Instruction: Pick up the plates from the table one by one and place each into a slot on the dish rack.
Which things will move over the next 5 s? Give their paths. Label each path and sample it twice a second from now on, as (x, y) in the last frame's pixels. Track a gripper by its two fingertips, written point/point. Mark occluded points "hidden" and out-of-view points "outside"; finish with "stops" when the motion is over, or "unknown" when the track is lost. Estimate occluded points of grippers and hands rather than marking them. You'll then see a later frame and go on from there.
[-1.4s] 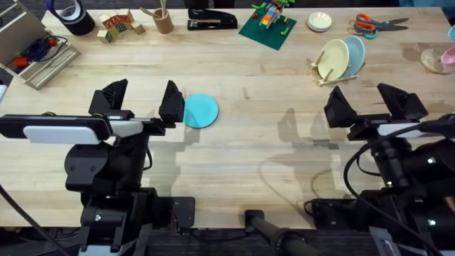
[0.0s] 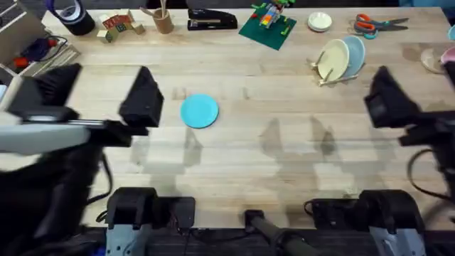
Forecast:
robot's left gripper: (78, 64)/(138, 66) (10, 20)/(97, 24) outside outside outside outside outside (132, 8)/(132, 8) (158, 60)/(158, 60) (170, 80)/(170, 80) (172, 82)/(172, 82)
robot's right gripper: (387, 69)/(446, 65) (437, 49)/outside outside (445, 6)/outside (445, 1)/outside (445, 1)/outside (445, 1)/outside (445, 1)/outside (445, 1)/outside (444, 1)/outside (438, 2)/outside

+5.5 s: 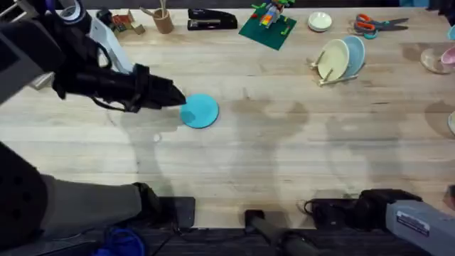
robot's left gripper: (182, 99)/(182, 99) (187, 105)/(187, 105) stops
robot's right gripper: (438, 2)/outside (438, 2)/outside (438, 2)/outside (438, 2)/outside (438, 1)/outside (439, 0)/outside (399, 15)/(454, 24) (339, 37)/(378, 46) (291, 54)/(326, 60) (272, 67)/(302, 72) (257, 77)/(282, 81)

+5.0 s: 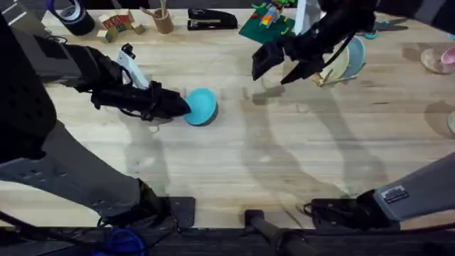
robot's right gripper: (257, 77)/(282, 81) (245, 87)/(268, 90) (234, 90)/(256, 94) (214, 92)/(236, 94) (211, 93)/(234, 97) (194, 97)/(218, 99) (188, 99)/(212, 102) (186, 100)/(211, 102) (195, 108)/(203, 109) (198, 108)/(199, 108) (200, 110)/(200, 110)

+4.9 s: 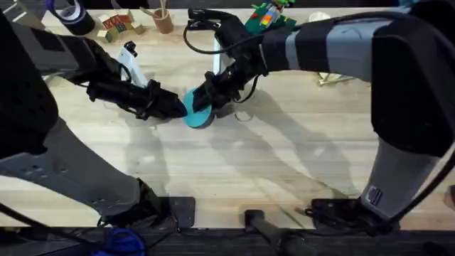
teal plate: (197, 107) (228, 89) (258, 71) (296, 53) (353, 41) (399, 30) (430, 29) (420, 29) (418, 21) (421, 14) (417, 11)
robot's left gripper: (185, 111)/(185, 111) (174, 100)/(174, 100) (156, 92)/(156, 92) (109, 74)/(109, 74) (82, 78)/(102, 76) (63, 78)/(119, 73) (64, 80)/(120, 76) (66, 87)/(122, 82) stops
robot's right gripper: (198, 110)/(199, 110) (210, 102)/(210, 102) (235, 89)/(236, 89) (298, 57)/(299, 57) (355, 46)/(356, 46) (408, 33)/(410, 33) (447, 26)/(448, 26) (418, 35)/(419, 35) (421, 22)/(422, 22) (427, 18)/(428, 18) (420, 13)/(421, 12)

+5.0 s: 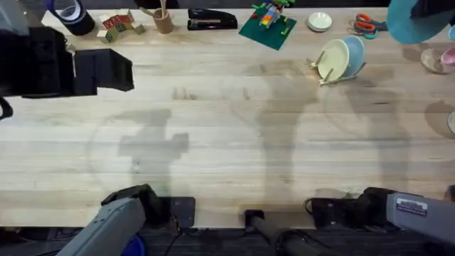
teal plate: (417, 11) (414, 11) (412, 14) (401, 21) (389, 28) (377, 33) (372, 34) (361, 38) (356, 41) (354, 43) (353, 44)
robot's right gripper: (420, 13)/(421, 12) (414, 12)/(415, 12) (413, 16)/(414, 16) (398, 26)/(399, 26) (387, 33)/(387, 33) (378, 37)/(378, 37) (372, 39)/(373, 39) (360, 43)/(360, 43) (358, 44)/(358, 44) (355, 47)/(355, 47) (354, 47)/(355, 47)

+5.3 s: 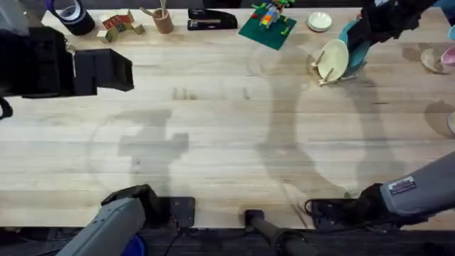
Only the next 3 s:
teal plate: (353, 44) (353, 44) (347, 52) (344, 55) (344, 56) stops
robot's right gripper: (354, 47)/(355, 47) (354, 47)/(355, 47) (352, 48)/(356, 47) (352, 48)/(356, 47) (342, 48)/(368, 44) (368, 27)/(412, 21) (406, 19)/outside

